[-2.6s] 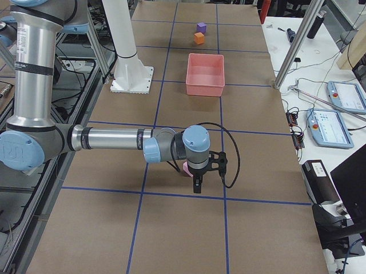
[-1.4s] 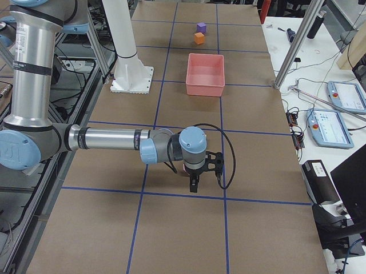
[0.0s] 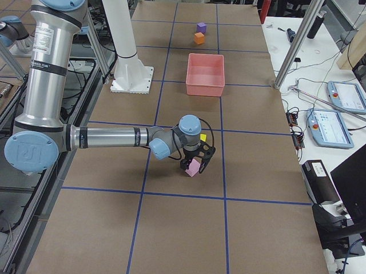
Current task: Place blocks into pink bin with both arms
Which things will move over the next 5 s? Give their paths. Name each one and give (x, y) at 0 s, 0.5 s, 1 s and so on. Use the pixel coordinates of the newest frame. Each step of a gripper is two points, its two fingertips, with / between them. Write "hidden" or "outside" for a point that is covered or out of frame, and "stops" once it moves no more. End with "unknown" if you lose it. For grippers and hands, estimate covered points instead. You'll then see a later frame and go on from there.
pink block: (192, 167) (192, 168) (192, 168) (195, 161) (203, 133) (210, 106) (211, 86) (205, 74) (202, 76) (201, 78) (200, 80)
robot's left gripper: outside outside outside outside outside outside outside outside/(208, 0) (206, 12)/(210, 16) (203, 22)/(207, 27) (198, 27)/(203, 32)
robot's right gripper: (197, 154)/(187, 168) (195, 156)/(186, 169) (195, 159)/(186, 172) (195, 161)/(187, 173) (199, 149)/(193, 157) (217, 105)/(212, 112) (214, 73)/(209, 79) (206, 69)/(202, 74) (204, 69)/(199, 76) (211, 66)/(203, 76) (217, 71)/(210, 81)

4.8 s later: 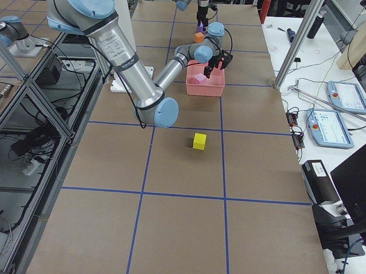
orange block: (199, 38) (199, 38) (199, 38) (199, 38) (201, 37) (201, 43) (202, 51) (202, 56) (201, 60) (200, 64) (200, 67)
robot's left gripper: (200, 25)/(204, 30) (198, 29)/(203, 34) (198, 33)/(202, 38) (198, 34)/(201, 39) (199, 34)/(202, 37) (205, 33)/(209, 36) (202, 46)/(205, 50) (199, 54)/(203, 58) (199, 57)/(202, 61) (198, 56)/(203, 62) (199, 53)/(204, 59)
robot's right gripper: (216, 68)/(208, 78) (218, 73)/(210, 82) (218, 74)/(210, 84) (218, 76)/(211, 86) (217, 87)/(210, 98) (211, 111)/(206, 124) (204, 124)/(201, 138) (201, 127)/(199, 140) (199, 131)/(198, 144) stops

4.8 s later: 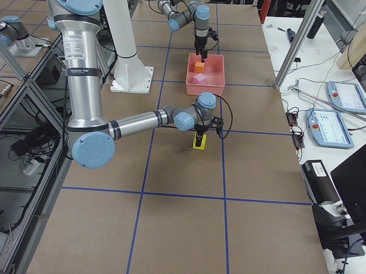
yellow block: (200, 141) (205, 128) (210, 115) (211, 94) (210, 71) (210, 68) (210, 68) (209, 72) stops
robot's left gripper: (198, 54)/(203, 61) (204, 44)/(209, 50) (208, 28)/(210, 33) (212, 11)/(212, 17) (217, 8)/(216, 13) (216, 9)/(217, 14) (214, 13)/(218, 18) (206, 19)/(210, 23) (200, 20)/(205, 25) (199, 23)/(203, 28) (201, 27)/(204, 30)
robot's right gripper: (199, 133)/(197, 146) (197, 135)/(196, 144) (206, 115)/(204, 123) (209, 72)/(206, 79) (209, 63)/(205, 69) (209, 62)/(205, 68) (209, 62)/(205, 68) (210, 59)/(204, 69) (211, 58)/(205, 67) (215, 60)/(208, 69) (218, 66)/(210, 77)

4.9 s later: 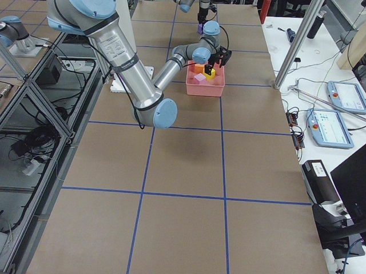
purple block: (202, 29) (201, 38) (199, 48) (198, 58) (197, 65) (197, 69) (196, 74) stops
robot's left gripper: (200, 26)/(203, 30) (208, 28)/(212, 31) (203, 40)/(208, 43) (195, 55)/(200, 59) (195, 62)/(199, 66) (194, 62)/(200, 68) (198, 46)/(204, 51) (203, 20)/(204, 25) (211, 2)/(209, 7) outside/(208, 1) outside/(207, 2)
robot's right gripper: (217, 64)/(210, 75) (219, 80)/(212, 91) (217, 97)/(211, 109) (216, 102)/(211, 114) (216, 102)/(211, 114) (216, 102)/(211, 115) (218, 110)/(212, 122) (215, 131)/(211, 146) (211, 150)/(208, 168) (210, 158)/(207, 176) (209, 159)/(207, 178)

